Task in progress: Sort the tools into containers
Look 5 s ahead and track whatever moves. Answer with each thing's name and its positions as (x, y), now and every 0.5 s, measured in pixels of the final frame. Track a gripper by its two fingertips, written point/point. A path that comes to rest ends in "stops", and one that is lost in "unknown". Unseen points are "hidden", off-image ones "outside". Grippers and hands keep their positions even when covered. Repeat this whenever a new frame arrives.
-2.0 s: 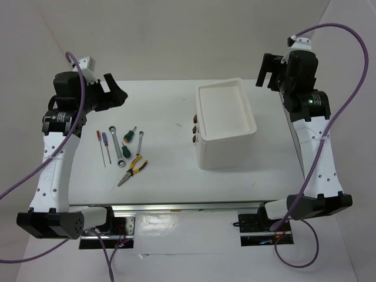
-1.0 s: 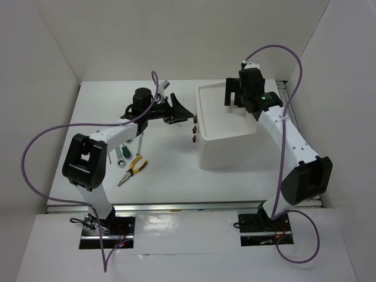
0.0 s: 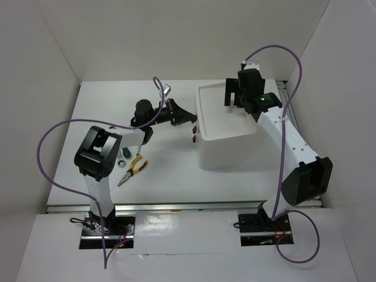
white drawer with brown handle: (222, 116) (189, 119) stops
stubby green screwdriver with orange cap: hidden (130, 135) (130, 135) (130, 135) (127, 134) (139, 119) (171, 92) (188, 123) stops
robot's left gripper: (196, 118)/(196, 118) (161, 116)/(161, 116) (133, 111)/(145, 101) (120, 135)/(134, 130) (124, 141)/(130, 139) (126, 129)/(133, 126) (175, 107)/(183, 106) (161, 114)/(179, 110) (110, 150)/(125, 141) (119, 149)/(131, 143) (126, 155)/(133, 152)

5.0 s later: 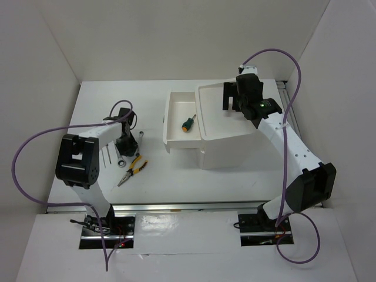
white drawer with brown handle: (189, 119) (189, 119) (189, 119) (189, 119) (194, 118) (199, 118) (213, 121) (225, 120) stops
stubby green screwdriver with orange cap: (189, 123) (189, 123) (189, 125) (187, 123) (189, 118) (191, 116) (198, 122) hidden hidden hidden hidden
stubby green screwdriver: (126, 150) hidden hidden (189, 109) (191, 109) (194, 109) (200, 115) hidden hidden hidden hidden
robot's left gripper: (126, 155)/(132, 152) (153, 96)/(160, 94) (173, 118)/(193, 116) (135, 123)/(135, 123) (171, 108)/(171, 108) (174, 108)/(174, 108) (185, 131)/(185, 131) (198, 133)/(198, 133) (193, 131)/(199, 130) (175, 141)/(185, 138) (185, 141)/(189, 137)
robot's right gripper: (228, 102)/(249, 102) (229, 102)/(251, 102) (231, 102)/(252, 102) (231, 102)/(253, 102) (231, 101)/(252, 101) (231, 101)/(252, 101) (234, 100)/(255, 102) (232, 102)/(252, 104) (233, 103)/(255, 107) (232, 103)/(254, 108) (233, 105)/(255, 111)

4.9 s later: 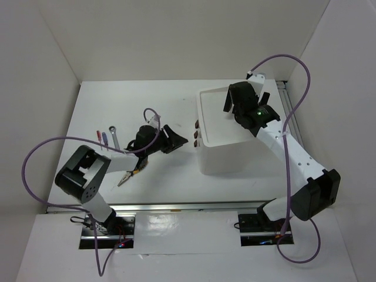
white drawer with brown handle: (221, 133) (221, 133) (221, 133) (221, 133) (221, 133) (221, 133) (221, 133) (221, 133) (221, 133) (218, 133) (207, 134)
robot's left gripper: (182, 144)/(187, 140) (190, 146)/(192, 141) (193, 144)/(194, 139) (192, 140)/(193, 136) (190, 136)/(191, 131) (195, 134)/(195, 129) (196, 136)/(197, 131) (194, 138)/(195, 133) (194, 138)/(195, 133) (196, 133)/(196, 132) (189, 132)/(189, 132)
robot's right gripper: (233, 104)/(254, 109) (240, 107)/(261, 113) (243, 108)/(265, 113) (241, 109)/(263, 112) stops

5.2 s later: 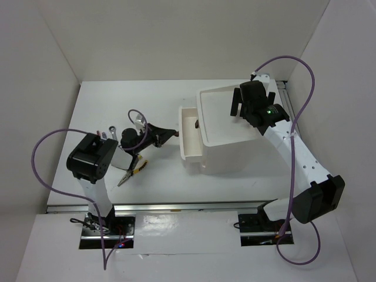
white drawer with brown handle: (203, 134) (192, 135) stops
blue-handled screwdriver: (107, 147) (107, 147) (107, 147) (107, 147) (107, 147) (107, 146) (107, 145) (108, 145) (108, 141) (142, 132) (183, 135)
robot's left gripper: (175, 131)/(175, 131) (154, 120)/(156, 111) (108, 126)/(123, 115) (101, 141)/(113, 134) (101, 144)/(111, 138) (101, 145)/(108, 140) (103, 142)/(106, 140) (104, 142)/(106, 141) (103, 136)/(105, 134) (160, 113)/(162, 112) (179, 119)/(191, 115)
robot's right gripper: (238, 109)/(260, 112) (237, 109)/(260, 112) (234, 111)/(256, 113) (230, 114)/(252, 116) (233, 117)/(255, 119) (235, 117)/(257, 119) (236, 117)/(258, 119) (235, 117)/(257, 119) (233, 118)/(255, 120) (234, 120)/(256, 121) (235, 120)/(258, 121)

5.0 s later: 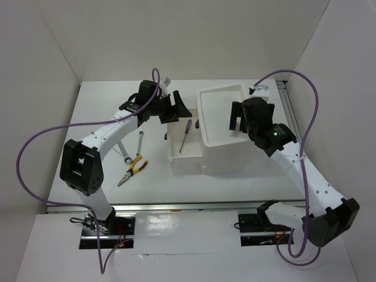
red-handled screwdriver: (107, 144) (107, 144) (107, 144) (107, 144) (106, 144) (109, 139) (121, 120) (158, 105) (177, 124) (178, 136) (180, 138)
robot's left gripper: (179, 119)/(191, 115) (99, 119)/(113, 106) (87, 148)/(98, 134) (90, 145)/(98, 133) (91, 143)/(97, 135) (95, 139)/(96, 138) (106, 105)/(107, 103) (155, 93)/(156, 92) (170, 109)/(181, 106) (143, 120)/(152, 116) (161, 140)/(161, 140)
robot's right gripper: (235, 120)/(258, 121) (232, 118)/(255, 119) (229, 119)/(252, 119) (229, 120)/(251, 120) (231, 120)/(254, 120) (233, 120)/(257, 121) (235, 121)/(258, 122) (236, 118)/(260, 119) (237, 118)/(260, 119) (238, 118)/(261, 119) (243, 118)/(267, 120)

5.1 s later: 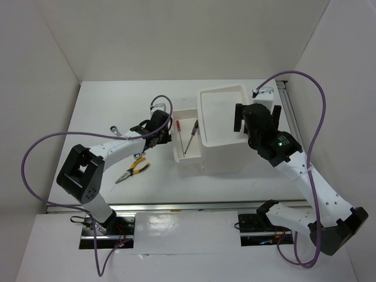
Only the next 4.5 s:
white drawer with brown handle: (196, 135) (203, 135) (212, 134) (218, 134) stops
blue-handled screwdriver: (192, 137) (197, 136) (204, 136) hidden hidden hidden hidden hidden hidden hidden
red-handled screwdriver: (180, 138) (187, 137) (194, 135) hidden hidden hidden hidden hidden hidden hidden
robot's left gripper: (166, 138)/(166, 138) (178, 133)/(178, 133) (186, 133)/(186, 133) (193, 134)/(197, 134) (180, 145)/(191, 141) (165, 152)/(176, 148) (166, 153)/(176, 148) (170, 154)/(180, 149) (178, 157)/(182, 151) (192, 147)/(193, 141)
robot's right gripper: (242, 119)/(266, 120) (236, 120)/(259, 120) (234, 121)/(257, 122) (233, 122)/(256, 124) (235, 120)/(258, 121) (246, 115)/(259, 116) (248, 116)/(255, 116) stops

